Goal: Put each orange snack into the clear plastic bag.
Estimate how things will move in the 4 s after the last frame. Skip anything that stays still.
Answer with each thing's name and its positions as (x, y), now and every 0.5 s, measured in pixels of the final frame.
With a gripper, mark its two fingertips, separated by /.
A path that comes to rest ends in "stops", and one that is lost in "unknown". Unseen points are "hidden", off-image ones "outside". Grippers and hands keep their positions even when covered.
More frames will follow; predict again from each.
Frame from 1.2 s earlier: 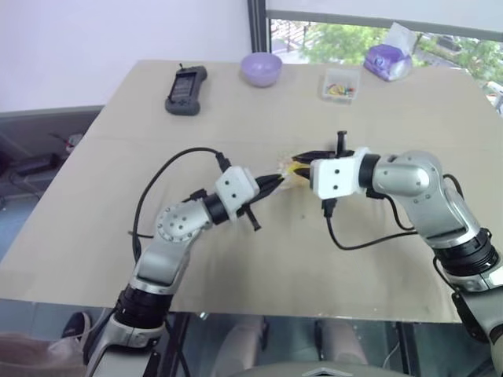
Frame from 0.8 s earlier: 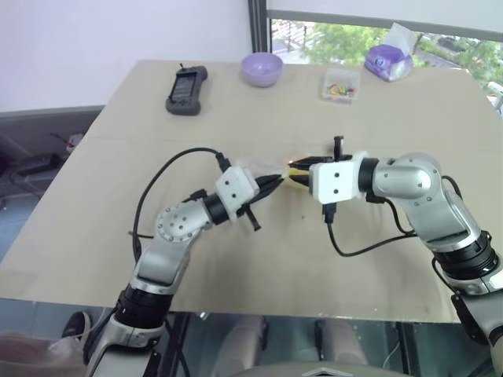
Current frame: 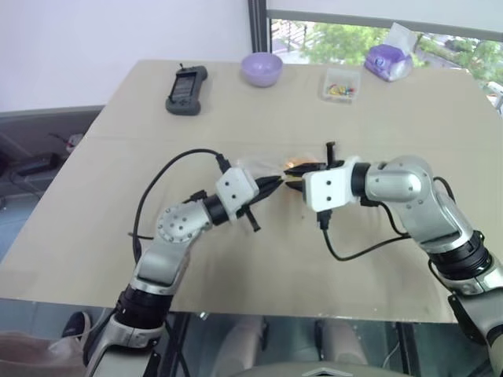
clear plastic bag with yellow zipper: (284, 174) (283, 174) (283, 174) (284, 174) (288, 174) (288, 173) (289, 161) (294, 148) (303, 160)
orange waffle snack: (302, 174) (300, 174) (300, 174) (301, 174) (303, 174) (300, 172) (298, 163) (303, 155) (317, 163)
left gripper: (281, 177)/(283, 180) (280, 177)/(282, 180) (280, 177)/(281, 180) (278, 176)/(280, 179) (274, 177)/(276, 180) (253, 171)/(256, 175) (250, 152)/(252, 156) (255, 132)/(257, 136) (264, 151)/(266, 154)
right gripper: (284, 171)/(285, 184) (281, 169)/(283, 181) (281, 171)/(282, 181) (283, 175)/(283, 179) (289, 176)/(289, 180) (312, 175)/(312, 179) (332, 159)/(332, 163) (340, 141)/(340, 145) (354, 152)/(354, 157)

